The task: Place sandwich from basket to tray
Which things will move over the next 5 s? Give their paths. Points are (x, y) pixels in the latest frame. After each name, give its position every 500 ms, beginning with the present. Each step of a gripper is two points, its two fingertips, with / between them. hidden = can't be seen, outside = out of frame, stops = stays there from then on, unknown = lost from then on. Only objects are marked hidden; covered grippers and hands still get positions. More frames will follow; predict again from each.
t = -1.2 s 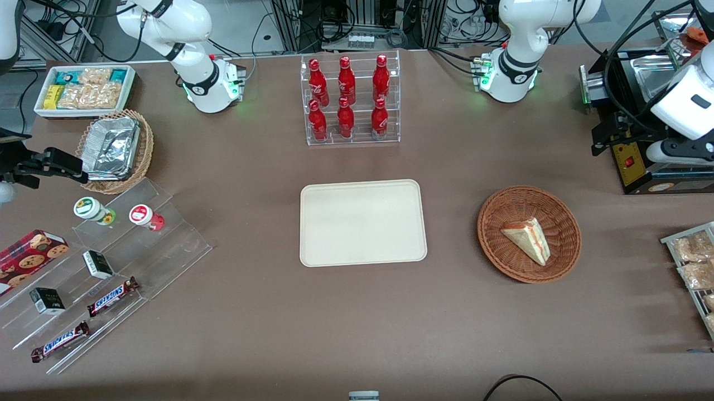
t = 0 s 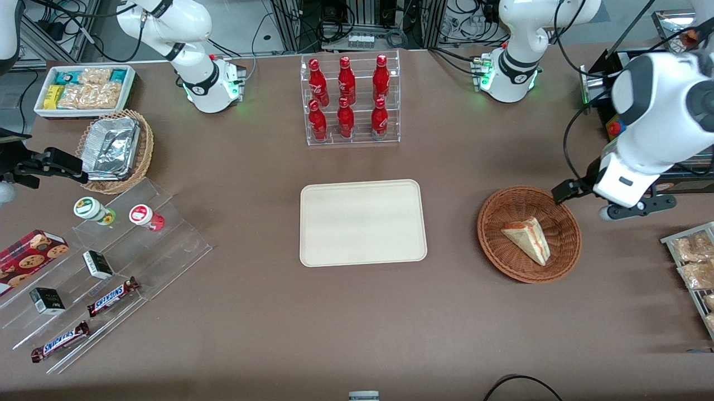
triangular sandwich: (529, 239) (529, 239) (529, 239) (529, 239) (532, 239) (531, 237) (474, 227) (405, 219) (376, 214) (371, 211) (366, 207)
gripper: (557, 201)/(593, 193) (542, 220)/(569, 203) (526, 228)/(550, 211) (521, 234)/(543, 217) (528, 233)/(535, 227) (537, 221)/(541, 218) (469, 204)/(474, 203) (400, 200)/(405, 199) (367, 195)/(372, 195) (361, 193)/(367, 193) (352, 199)/(377, 197)

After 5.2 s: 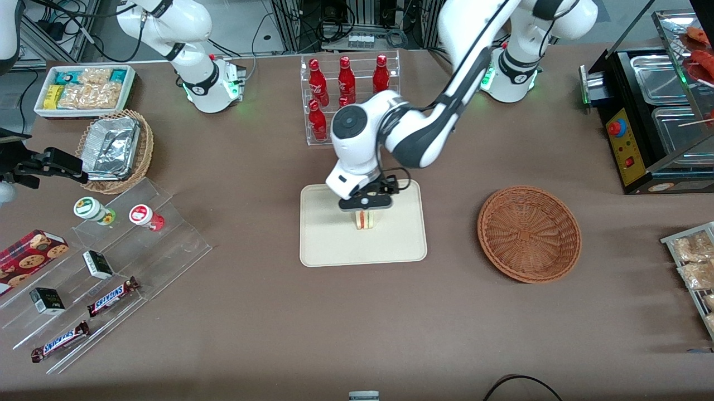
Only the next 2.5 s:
gripper: (357, 201)/(388, 198) (412, 198)/(448, 187) (483, 203)/(521, 188) (553, 190)/(596, 180) (587, 167)/(631, 163) (589, 165)/(634, 163)

